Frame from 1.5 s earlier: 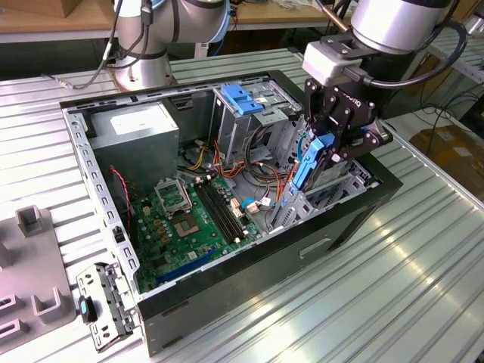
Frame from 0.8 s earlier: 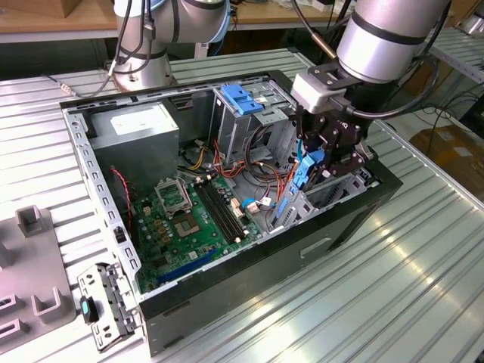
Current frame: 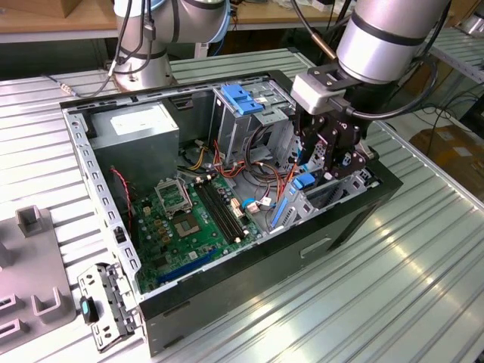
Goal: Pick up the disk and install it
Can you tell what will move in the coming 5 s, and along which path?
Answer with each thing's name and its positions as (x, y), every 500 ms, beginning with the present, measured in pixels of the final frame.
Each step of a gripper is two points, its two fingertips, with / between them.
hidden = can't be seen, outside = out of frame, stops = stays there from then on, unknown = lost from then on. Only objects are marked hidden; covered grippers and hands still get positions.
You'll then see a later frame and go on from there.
gripper: (306, 162)/(322, 180) (307, 164)/(321, 180) (311, 169)/(316, 176) (313, 172)/(314, 173) (313, 173)/(313, 173) (313, 173)/(313, 173) (314, 173)/(314, 173) (317, 171)/(318, 171) (324, 169)/(324, 169) (327, 167)/(327, 167) (327, 166)/(327, 167)

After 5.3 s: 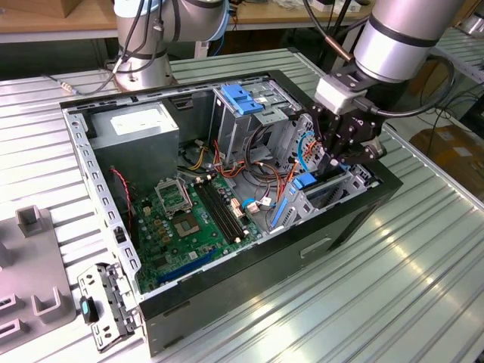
gripper: (327, 166)/(327, 166) (329, 163)/(330, 163) (333, 158)/(334, 158) (338, 153)/(338, 153) (339, 148)/(339, 148) (340, 145)/(340, 145) (342, 143)/(342, 143) (342, 141)/(342, 141) (342, 138)/(342, 138) stops

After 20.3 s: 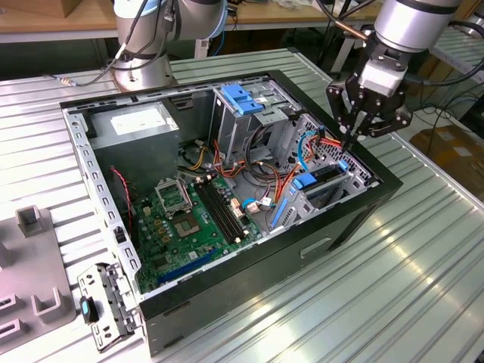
gripper: (346, 142)/(350, 143) (347, 142)/(350, 144) (346, 143)/(349, 145) (343, 145)/(346, 147) (343, 146)/(346, 148) (343, 147)/(346, 149) (342, 148)/(345, 150) (340, 148)/(343, 151) (340, 149)/(343, 152) stops

